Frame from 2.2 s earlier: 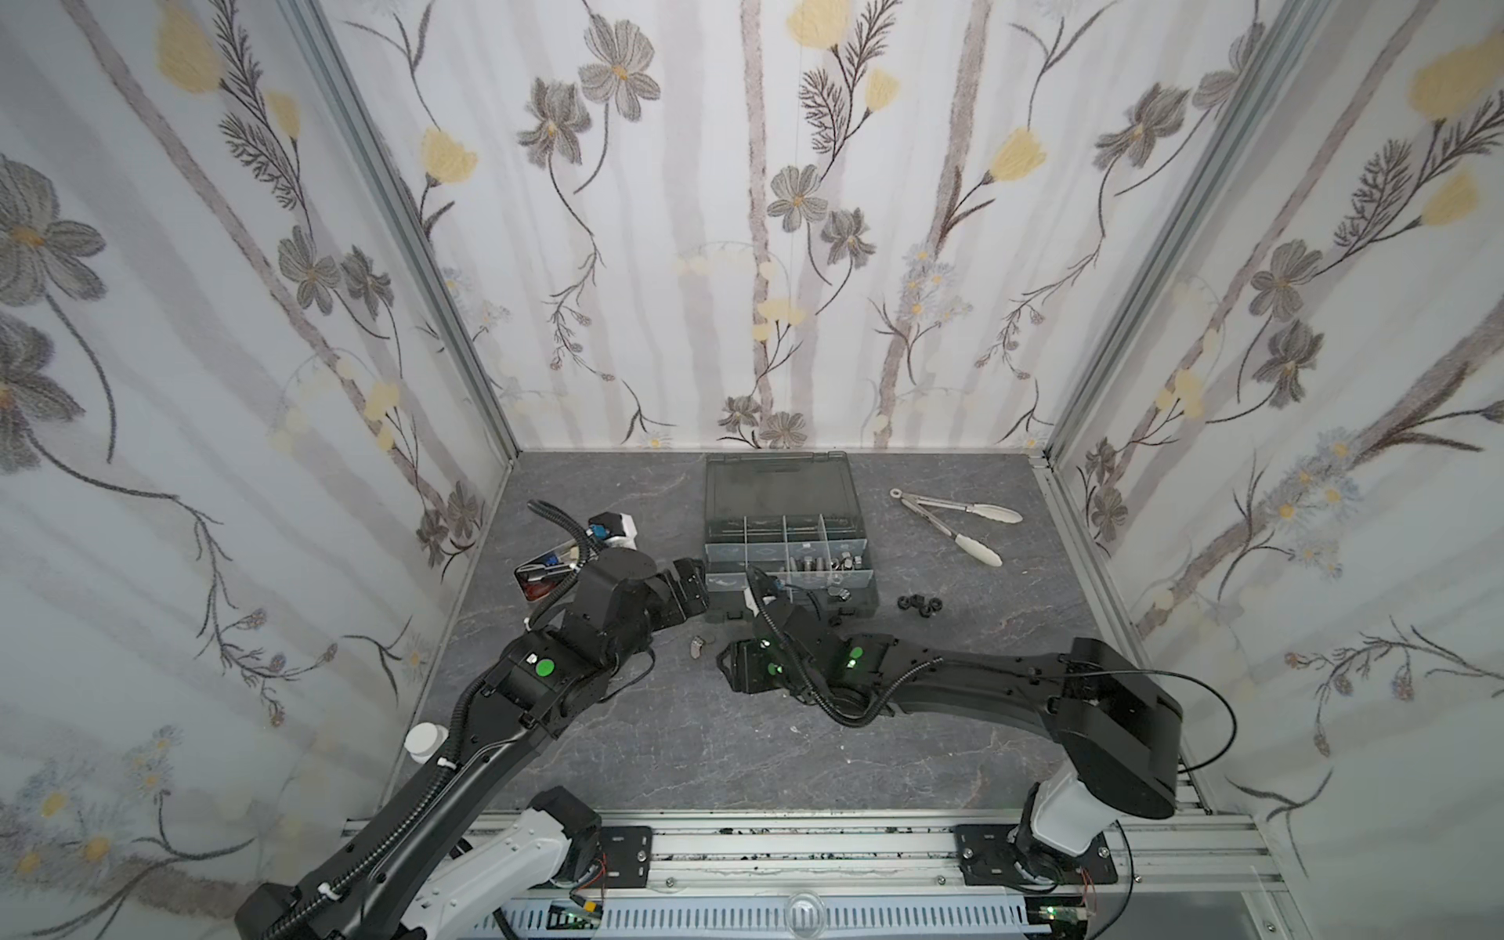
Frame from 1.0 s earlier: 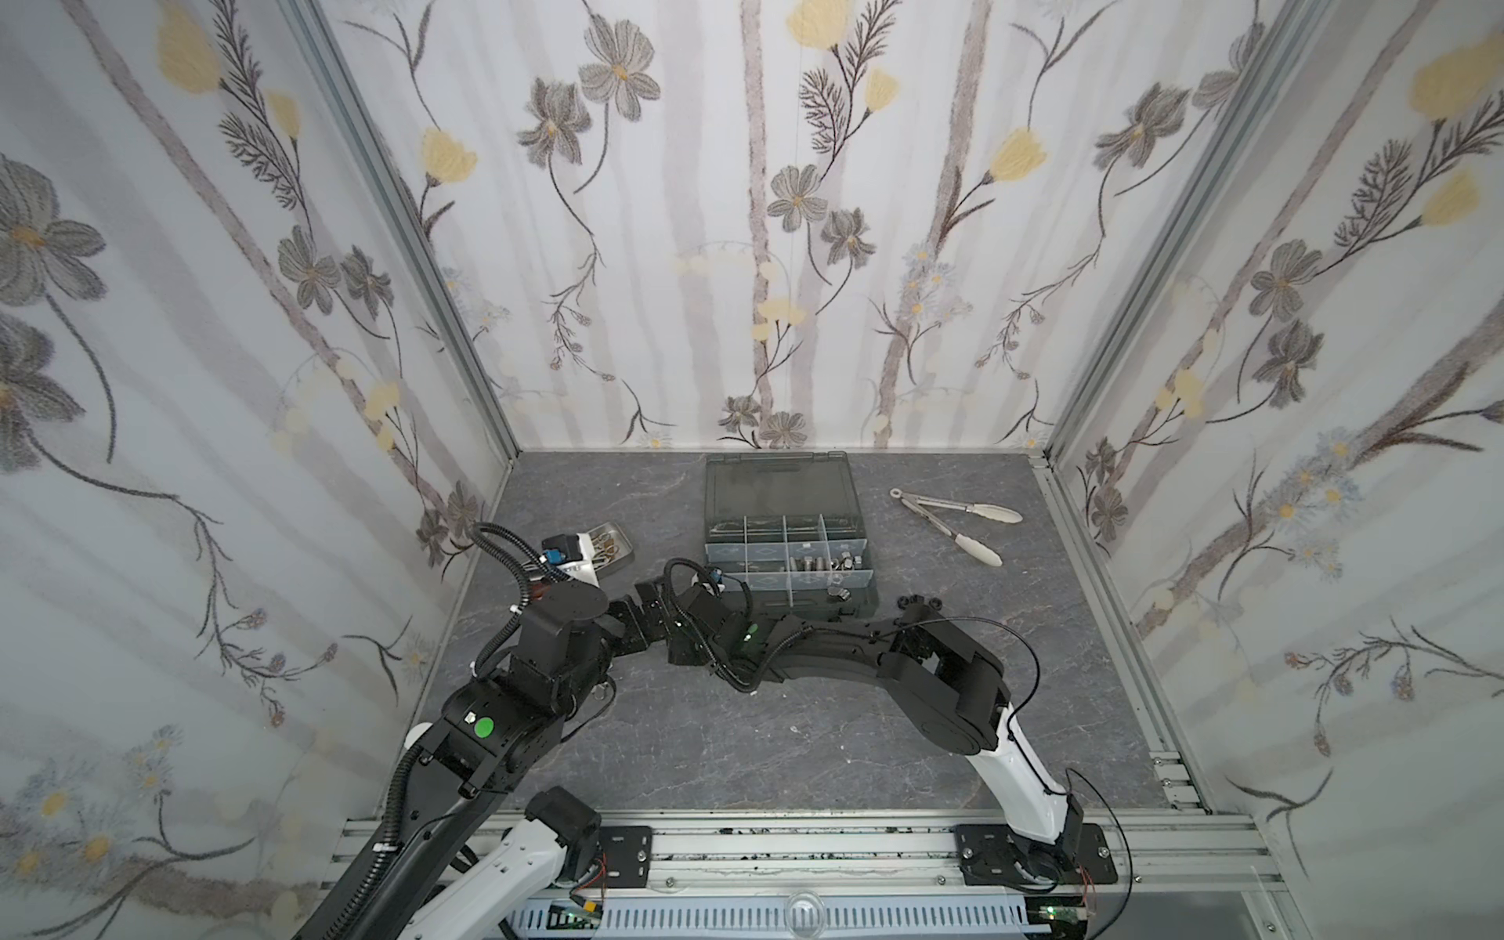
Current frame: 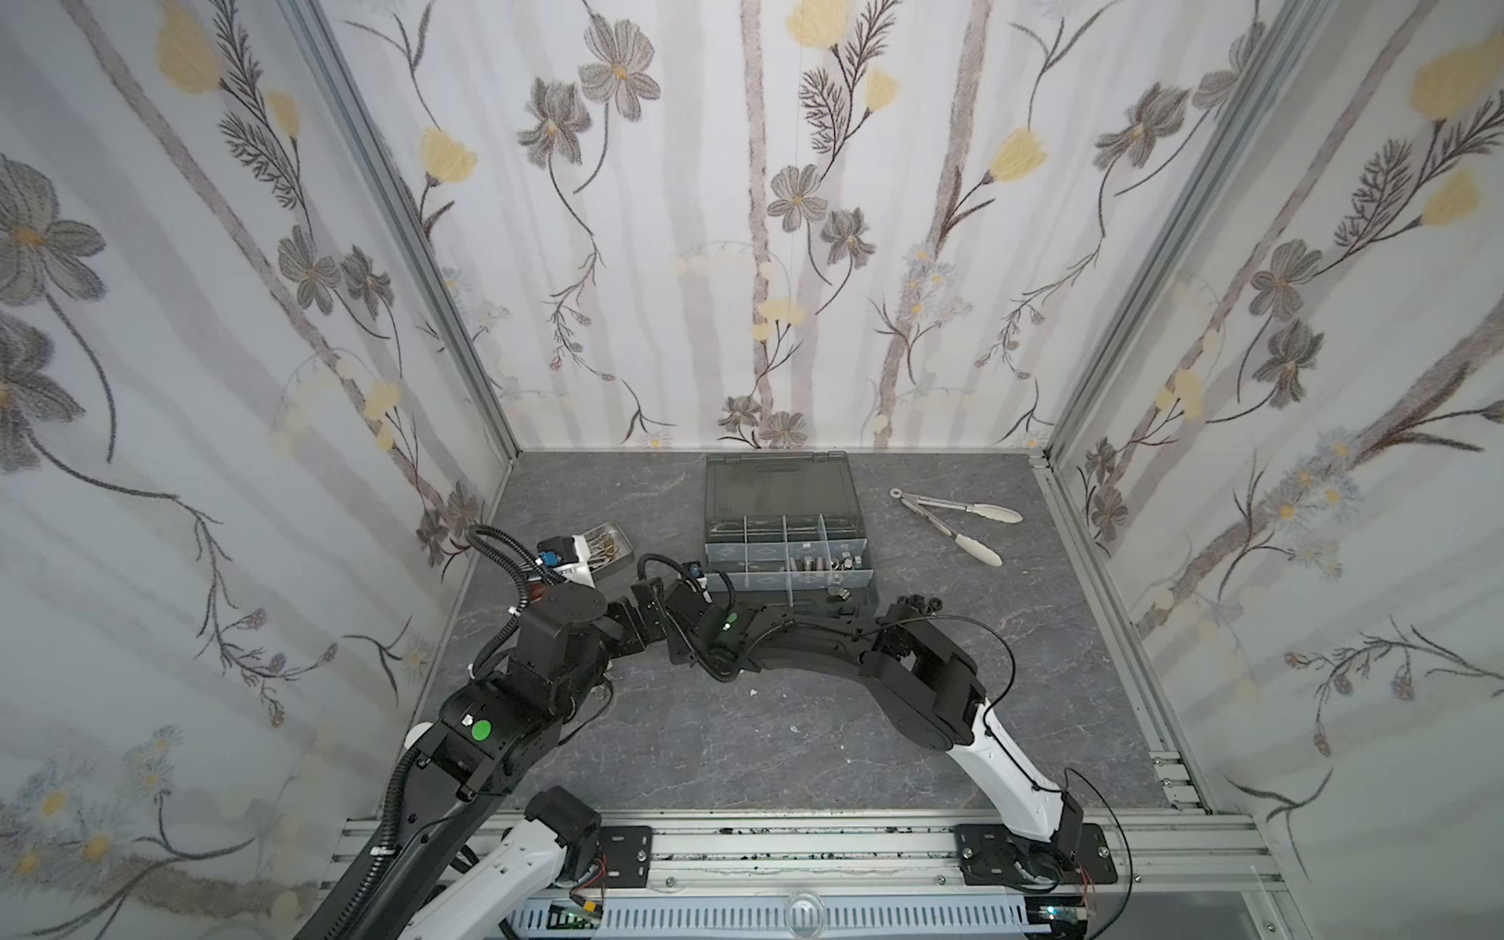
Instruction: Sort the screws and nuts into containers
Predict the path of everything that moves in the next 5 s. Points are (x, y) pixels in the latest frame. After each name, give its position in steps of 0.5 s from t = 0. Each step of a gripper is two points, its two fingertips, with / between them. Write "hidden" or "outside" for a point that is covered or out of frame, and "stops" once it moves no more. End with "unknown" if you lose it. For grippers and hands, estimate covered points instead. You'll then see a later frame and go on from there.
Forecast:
left gripper: (658, 590)/(670, 625) (658, 590)/(670, 625) (663, 594)/(675, 629) (670, 600)/(681, 634) (667, 606)/(678, 636) (656, 620)/(668, 643) (634, 642)/(643, 660) (624, 648)/(631, 660) (642, 647)/(647, 658) stops
right gripper: (674, 649)/(679, 658) (676, 651)/(681, 660) (717, 638)/(722, 647) (777, 617)/(782, 627) (813, 596)/(818, 606) (814, 585)/(819, 597) (828, 581)/(835, 602) (841, 583)/(848, 607) stops

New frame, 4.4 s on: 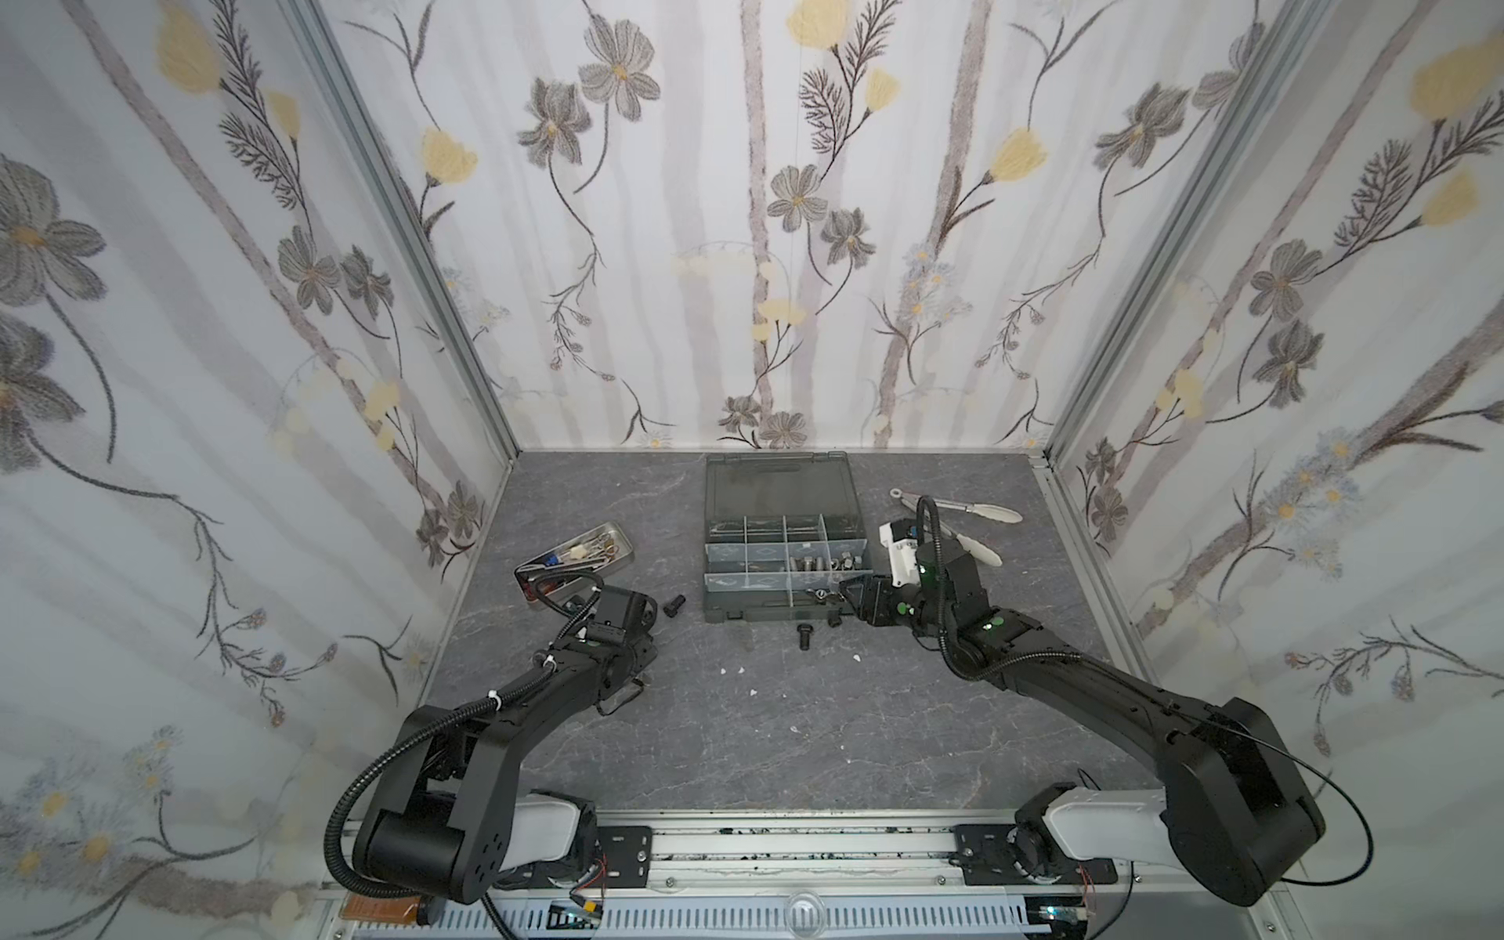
left gripper: (649, 649)/(653, 658) (641, 650)/(646, 658) (636, 651)/(640, 657) (635, 648)/(639, 653) (653, 631)/(658, 635) (711, 602)/(716, 606) (768, 584)/(774, 589) (825, 566)/(832, 571) (800, 557)/(809, 572) (736, 537)/(743, 570) (653, 526)/(660, 580)
right gripper: (841, 583)/(848, 606) (843, 586)/(850, 609) (844, 587)/(851, 611) (844, 587)/(851, 611) (848, 586)/(856, 610) (864, 583)/(874, 609) (880, 594)/(890, 618) (895, 604)/(907, 627) (867, 611)/(880, 636) (772, 635)/(788, 660) (677, 663)/(693, 686)

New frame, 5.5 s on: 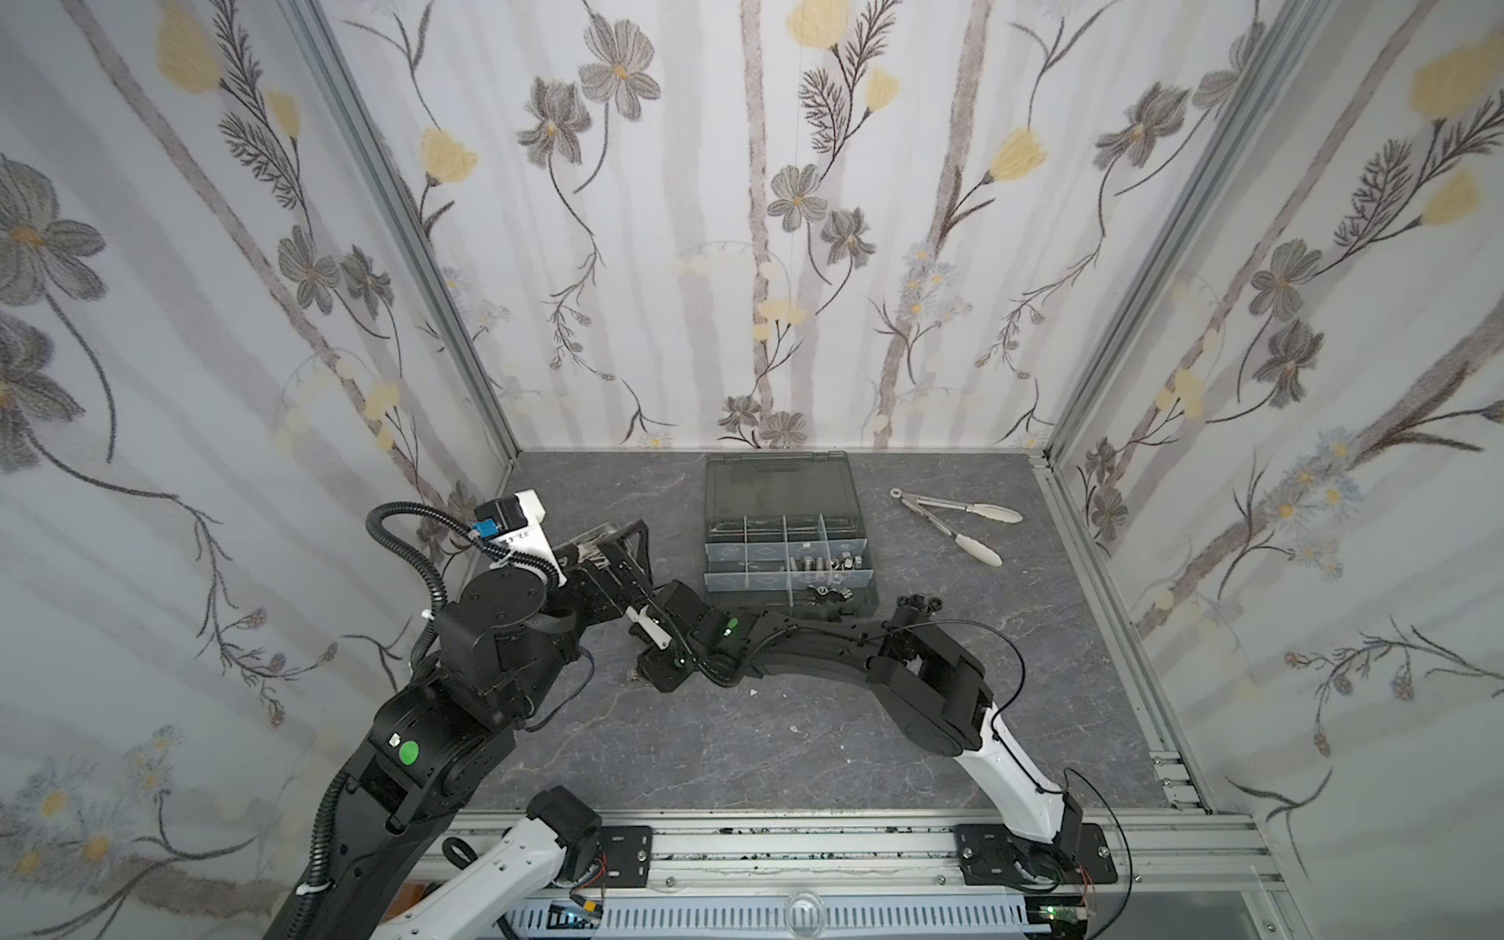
left gripper: (644, 526)/(653, 585) (644, 527)/(653, 585) (644, 528)/(653, 587) (644, 529)/(653, 587) (642, 529)/(652, 587) (643, 527)/(652, 586) (647, 524)/(654, 583) (649, 524)/(657, 583) (662, 524)/(671, 579) (681, 533)/(691, 577) (678, 563)/(690, 599)
right gripper: (639, 665)/(656, 686) (630, 668)/(647, 689) (624, 672)/(642, 692) (621, 675)/(638, 694) (616, 679)/(631, 695) (614, 682)/(627, 695) (620, 685)/(629, 693) (634, 683)/(641, 690) (663, 669)/(670, 676) (729, 634)/(736, 641) (794, 597)/(801, 604)

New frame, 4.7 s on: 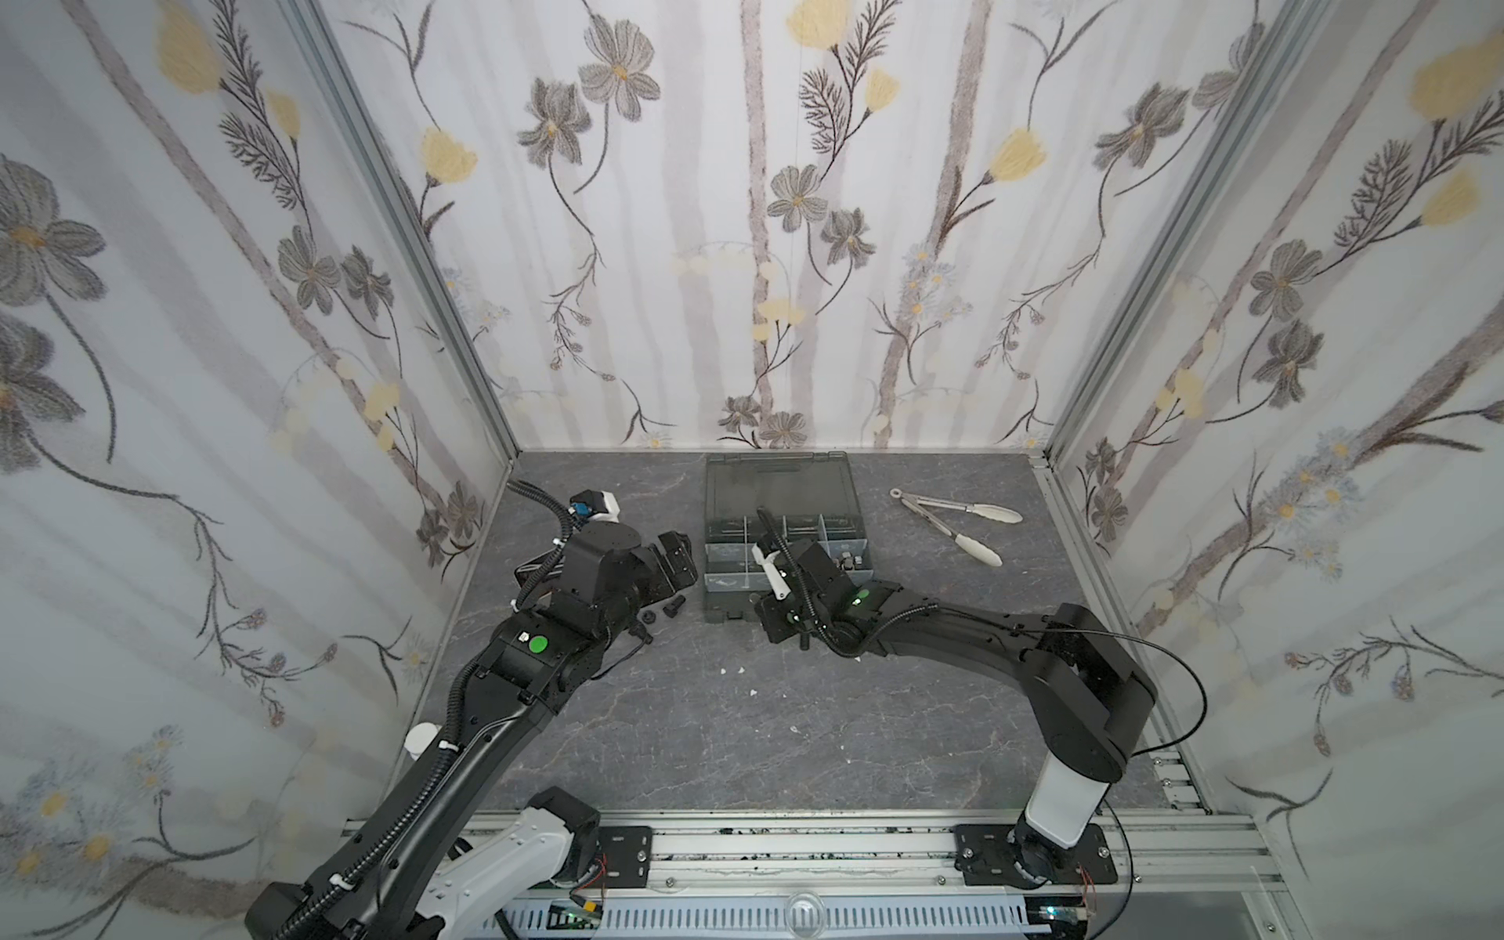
left gripper: (686, 538)/(696, 578) (672, 573)/(684, 609) (662, 592)/(674, 620) (652, 611)/(664, 632) (646, 623)/(658, 638) (646, 625)/(658, 634) (649, 627)/(656, 634) (672, 604)/(679, 611) (730, 571)/(737, 578) (763, 558)/(772, 565) (759, 561)/(770, 573)
right gripper: (761, 618)/(768, 625) (801, 590)/(808, 602) (811, 587)/(818, 603) (821, 584)/(828, 603) (829, 582)/(836, 604) (832, 580)/(839, 604) (832, 580)/(839, 604) (832, 580)/(839, 604) (844, 599)/(855, 624) (853, 621)/(868, 647) (847, 634)/(860, 660)

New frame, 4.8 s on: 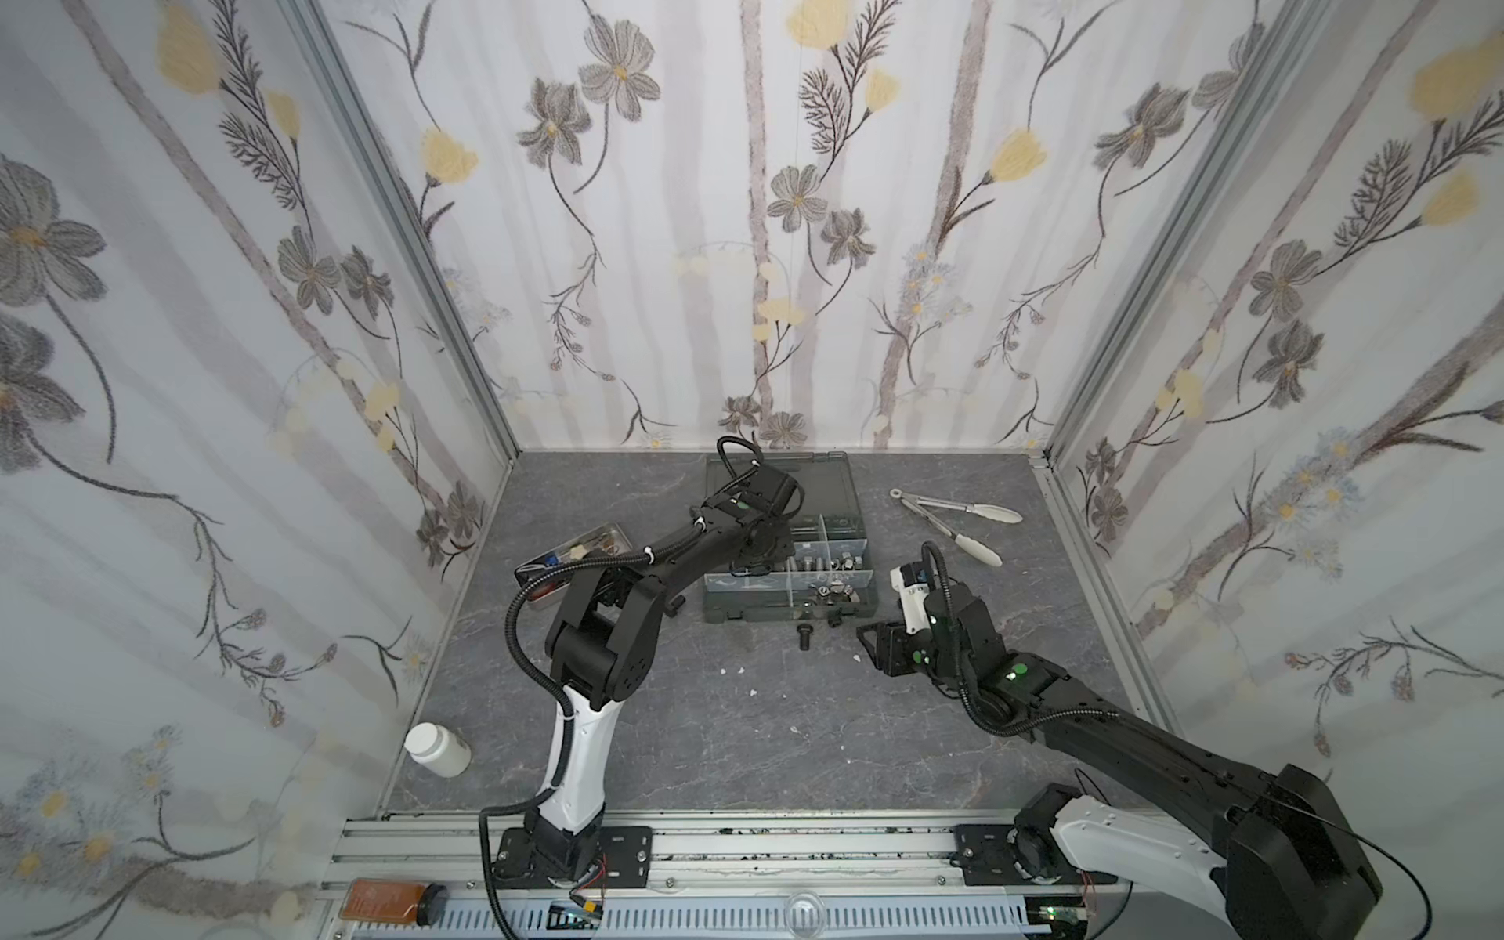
left gripper: (766, 559)/(778, 566) (748, 564)/(758, 584) (730, 570)/(738, 601) (712, 578)/(719, 616) (707, 580)/(714, 620) (701, 582)/(709, 624) (693, 588)/(700, 631) (683, 607)/(690, 649) (685, 594)/(692, 636) (688, 570)/(697, 610) (683, 570)/(694, 608)
right gripper: (858, 632)/(872, 658) (830, 636)/(843, 663) (803, 641)/(813, 668) (783, 644)/(794, 670) (787, 644)/(797, 658) (787, 646)/(795, 656) (780, 650)/(787, 659) (782, 649)/(789, 658) (771, 617)/(778, 626) (773, 566)/(780, 576) (766, 563)/(773, 573)

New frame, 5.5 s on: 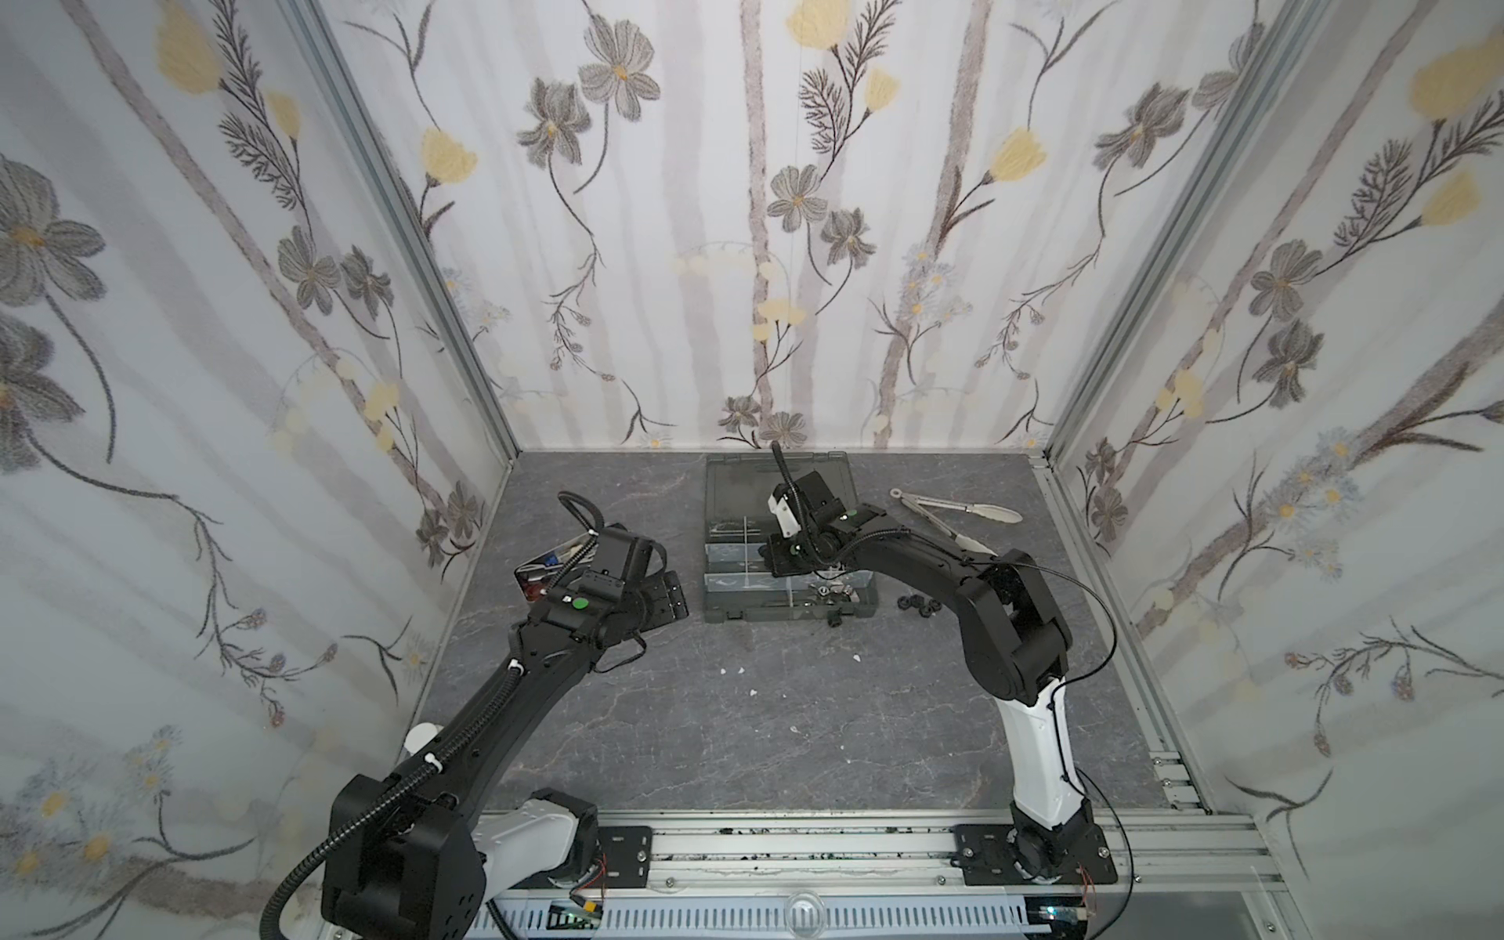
black bolt: hidden hidden hidden hidden (672, 606) (672, 606) hidden hidden hidden (768, 562) (768, 562)
left gripper: (677, 578)/(686, 616) (665, 585)/(679, 613) (656, 604)/(681, 606) (659, 604)/(683, 605) (664, 602)/(682, 602) (667, 603)/(680, 603) (691, 582)/(703, 582) (734, 559)/(746, 559) (758, 555)/(773, 555) (765, 539)/(782, 546) (758, 533)/(766, 561)
right gripper: (761, 555)/(771, 571) (761, 543)/(771, 564) (808, 562)/(820, 585) (827, 563)/(838, 588) (839, 564)/(848, 590) (841, 562)/(850, 588) (848, 569)/(858, 595) (866, 592)/(880, 620) (880, 605)/(894, 633) (899, 601)/(910, 629) (919, 590)/(924, 617)

